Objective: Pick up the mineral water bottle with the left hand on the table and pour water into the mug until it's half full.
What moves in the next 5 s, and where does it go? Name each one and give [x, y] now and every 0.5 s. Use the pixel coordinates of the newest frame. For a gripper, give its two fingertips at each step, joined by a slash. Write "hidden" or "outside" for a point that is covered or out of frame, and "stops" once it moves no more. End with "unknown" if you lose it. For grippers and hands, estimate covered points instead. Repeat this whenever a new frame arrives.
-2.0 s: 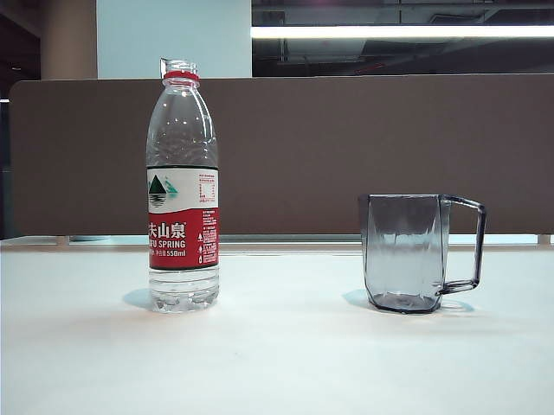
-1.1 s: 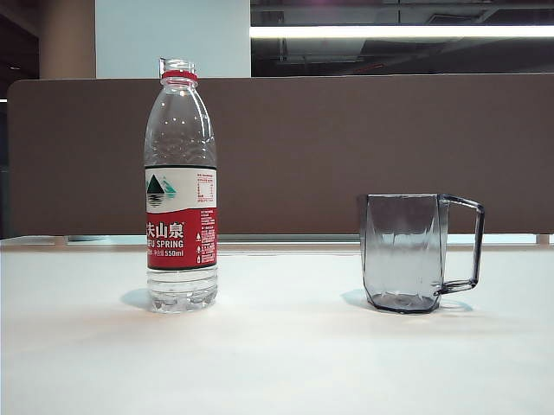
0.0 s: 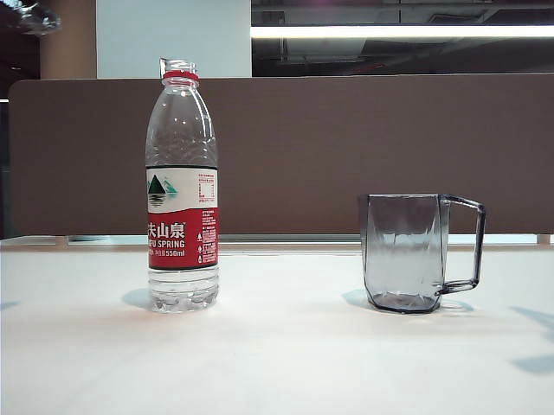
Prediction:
clear water bottle with red label: [182, 188] [182, 188] [182, 188] [182, 188] [182, 188] [182, 188] [182, 188] [182, 188] [182, 188] [185, 187] [193, 179]
robot's left gripper: [45, 22]/[47, 21] [78, 36]/[81, 35] [69, 81]/[129, 52] [103, 112]/[165, 86] [137, 137]/[198, 114] [158, 182]/[218, 166] [166, 199]/[226, 185] [170, 212]/[230, 200] [173, 208]/[230, 195] [182, 204]/[219, 196] [191, 191]/[228, 182]
robot's right gripper: outside [511, 15]/[511, 15] [508, 29]/[508, 29] stops

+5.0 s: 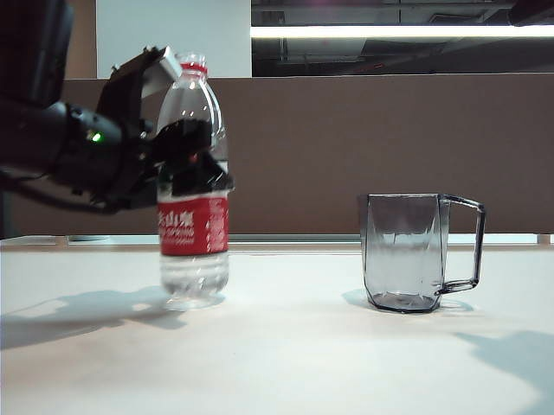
clear water bottle with red label: [193, 179] [224, 161] [254, 144] [289, 151] [325, 150] [332, 154] [332, 156] [331, 157] [323, 159] [324, 160] [328, 164]
robot's left gripper: [191, 191]/[228, 182] [211, 172]/[247, 163] [244, 155]/[280, 147] [281, 164]/[316, 159] [311, 160]/[346, 168] [322, 161]/[354, 175] [324, 159]/[350, 182] [326, 156]/[348, 185] [311, 157]/[331, 187] [316, 155]/[331, 188] [325, 156]/[337, 192]
robot's right gripper: [509, 32]/[509, 32] [509, 32]/[509, 32] [509, 32]/[509, 32] [509, 31]/[509, 31] [509, 30]/[509, 30] [509, 30]/[509, 30] [510, 34]/[510, 34] [522, 61]/[522, 61] stops

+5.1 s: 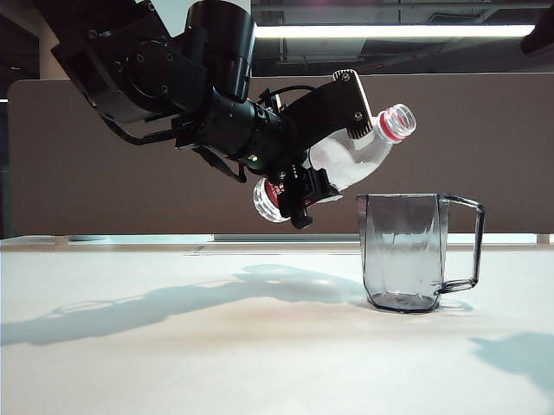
clear water bottle with red label: [329, 165] [330, 168] [329, 170] [330, 166] [328, 164] [323, 163] [322, 163] [319, 163] stops
robot's left gripper: [325, 156]/[336, 192] [328, 154]/[333, 194] [328, 152]/[332, 192] [330, 149]/[331, 191] [328, 146]/[328, 187] [323, 146]/[323, 187] [322, 146]/[323, 187] [321, 146]/[322, 187] [317, 146]/[318, 187] stops

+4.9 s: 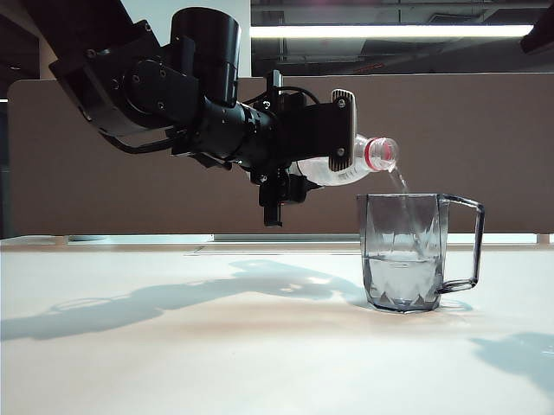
clear water bottle with red label: [316, 160] [316, 160] [316, 160] [317, 159] [315, 141] [307, 96] [265, 85] [229, 107] [196, 143] [176, 170] [168, 176]
robot's left gripper: [317, 143]/[318, 183] [317, 142]/[318, 183] [318, 142]/[318, 182] [318, 141]/[318, 182] [313, 143]/[325, 180] [296, 101]/[323, 121] [253, 102]/[285, 110] [221, 123]/[256, 121] [192, 156]/[227, 147] [174, 189]/[210, 179] [148, 190]/[185, 181]

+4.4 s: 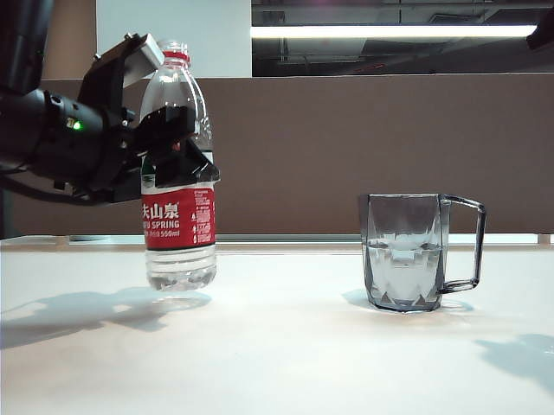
clear water bottle with red label: [177, 169] [169, 176] [161, 183] [162, 188] stops
robot's left gripper: [175, 187]/[212, 177] [144, 190]/[181, 181] [155, 198]/[192, 189] [158, 207]/[195, 199] [148, 210]/[205, 199] [127, 195]/[187, 181] [106, 137]/[114, 134] [41, 44]/[44, 43] outside outside outside

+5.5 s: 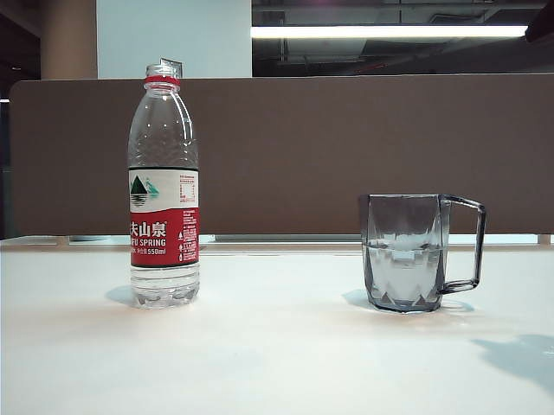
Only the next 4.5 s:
robot's right gripper: [525, 49]/[525, 49] [525, 49]/[525, 49] outside outside outside outside outside outside stops

